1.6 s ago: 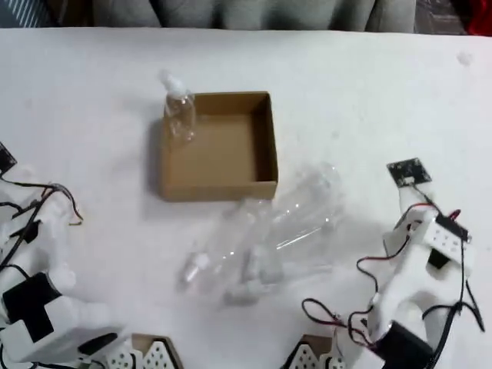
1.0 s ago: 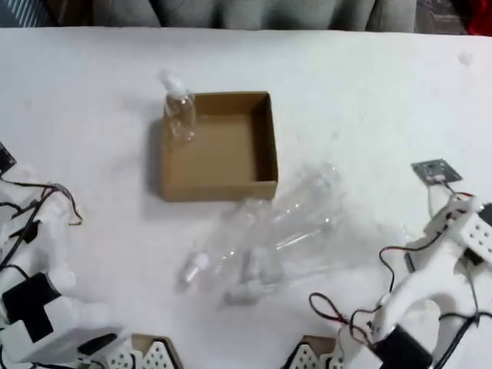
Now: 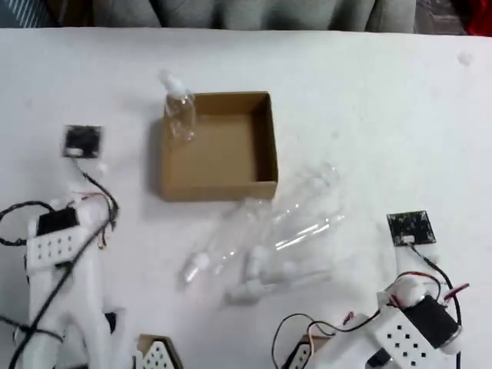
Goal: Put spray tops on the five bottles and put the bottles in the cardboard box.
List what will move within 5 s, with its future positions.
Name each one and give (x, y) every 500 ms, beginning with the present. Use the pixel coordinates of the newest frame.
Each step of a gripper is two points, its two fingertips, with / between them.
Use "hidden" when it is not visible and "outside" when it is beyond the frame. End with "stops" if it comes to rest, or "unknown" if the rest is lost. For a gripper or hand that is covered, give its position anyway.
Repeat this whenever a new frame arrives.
white spray top: (201, 258) (201, 258) (201, 258) (201, 258) (201, 258) (201, 258) (198, 259) (175, 258) (117, 232) (59, 206) (48, 198)
left gripper: (79, 213)/(91, 213) (117, 232)/(132, 235) (154, 250)/(172, 257) (184, 263)/(205, 274) (183, 254)/(208, 268) (183, 249)/(209, 267) (186, 263)/(201, 277) (164, 263)/(175, 275) (105, 238)/(118, 250) (46, 213)/(60, 226) (33, 200)/(56, 218)

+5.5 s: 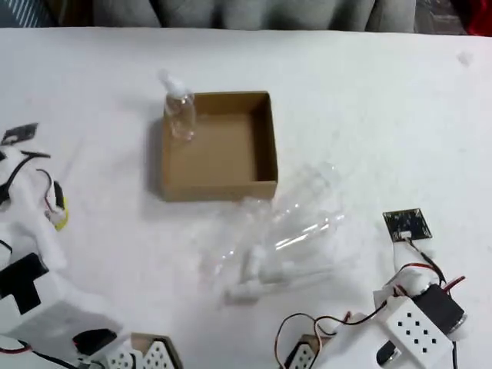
white spray top: (51, 198) (46, 203) (23, 194) (22, 193) (21, 192) (19, 191) (59, 189) (99, 187) (114, 187) (124, 212) (126, 218)
left gripper: (37, 213)/(61, 227) (32, 215)/(48, 222) (5, 201)/(18, 207) (7, 199)/(22, 204) (9, 197)/(27, 201) (12, 195)/(32, 198) (51, 192)/(71, 195) (91, 189)/(110, 192) (106, 186)/(124, 190) (118, 212)/(135, 217) (115, 215)/(143, 221)

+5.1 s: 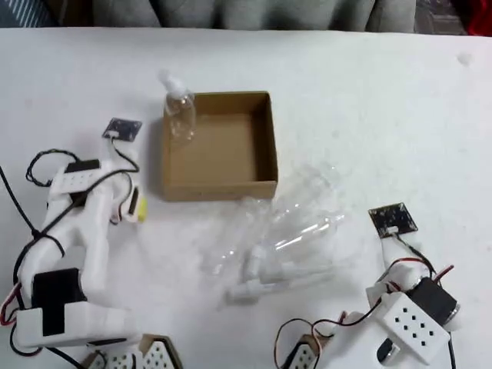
left gripper: (113, 214)/(144, 221) (108, 215)/(145, 208) (113, 214)/(140, 206) (118, 211)/(137, 209) stops
right gripper: (377, 292)/(397, 279) (376, 291)/(397, 278) (378, 290)/(398, 277) (397, 284)/(418, 275) (402, 266)/(425, 258) (400, 259)/(424, 253) (388, 258)/(415, 252) (388, 252)/(417, 247) (388, 251)/(419, 249) (387, 248)/(419, 251) (385, 250)/(415, 251)

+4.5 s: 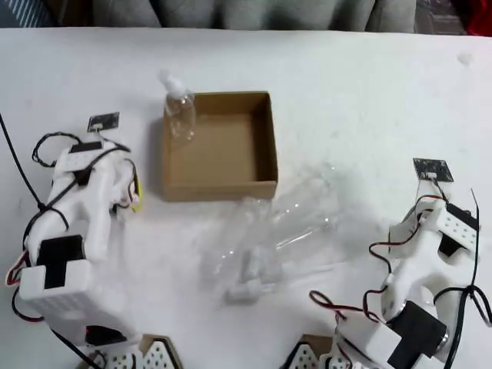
white spray top: (123, 214) (123, 214) (123, 214) (123, 214) (123, 214) (123, 214) (123, 214) (120, 214) (99, 176) hidden hidden
clear plastic bottle: (393, 252) (395, 250) (393, 242) (384, 224) (376, 206) (305, 179) (248, 171) (219, 194) (203, 213) (202, 217) (203, 219)
left gripper: (118, 211)/(136, 211) (118, 211)/(136, 211) (118, 211)/(136, 211) (118, 211)/(136, 211) (118, 211)/(136, 211) (118, 211)/(136, 211) (118, 211)/(136, 211) (115, 211)/(134, 211) (92, 174)/(111, 172) (84, 147)/(106, 143) (82, 125)/(106, 119)
right gripper: (387, 248)/(419, 251) (385, 250)/(415, 251) (379, 247)/(409, 245) (367, 236)/(400, 231) (356, 225)/(392, 218) (285, 194)/(323, 175) (223, 171)/(261, 156) (193, 189)/(228, 172) (175, 209)/(210, 188) (173, 215)/(205, 193) (175, 218)/(203, 194)

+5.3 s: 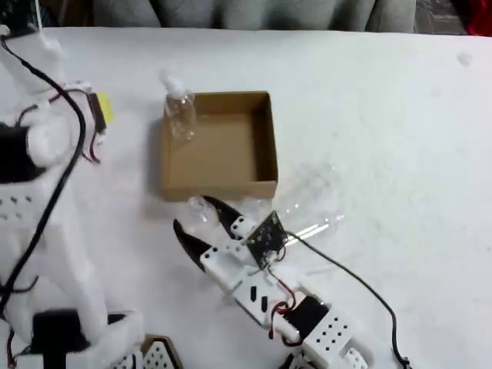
white spray top: hidden hidden (118, 121) (155, 128) (153, 130) (163, 139) (165, 142) (162, 137) (160, 131) (155, 133) (155, 135)
left gripper: (81, 111)/(107, 105) (88, 105)/(115, 99) (95, 98)/(124, 93) (132, 105)/(168, 105) (133, 106)/(171, 106) (147, 117)/(180, 119) (150, 120)/(182, 122) (143, 115)/(177, 116) (139, 109)/(174, 110) (135, 112)/(170, 113) (135, 114)/(169, 115)
right gripper: (175, 219)/(202, 195) (175, 219)/(202, 195) (175, 219)/(202, 195) (171, 228)/(199, 204) stops

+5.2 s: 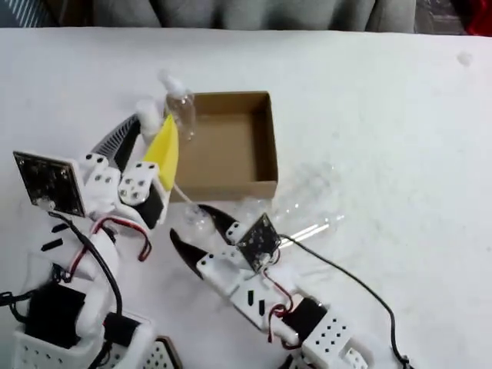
white spray top: (157, 135) (138, 145) (153, 157) (169, 170) (174, 187) (184, 196) (198, 192) (212, 185) (227, 177) (260, 145) (260, 118)
clear plastic bottle: (199, 228) (199, 228) (199, 228) (198, 229) (198, 230) (198, 231) (206, 225) (216, 218) (226, 211) (256, 179) (257, 153)
left gripper: (138, 114)/(171, 114) (112, 125)/(151, 121) (134, 142)/(168, 140) (155, 160)/(186, 158) (160, 179)/(190, 179) (173, 190)/(202, 193) (165, 193)/(204, 201) (153, 194)/(204, 206) (141, 195)/(203, 212) (161, 196)/(211, 208) (188, 205)/(204, 209)
right gripper: (171, 228)/(198, 204) (171, 228)/(198, 204) (170, 229)/(197, 205) (170, 230)/(196, 206) (169, 231)/(195, 208) (169, 231)/(194, 208) (179, 223)/(206, 201) (190, 212)/(221, 193) (202, 201)/(236, 184) (232, 165)/(268, 153) (234, 141)/(268, 131)

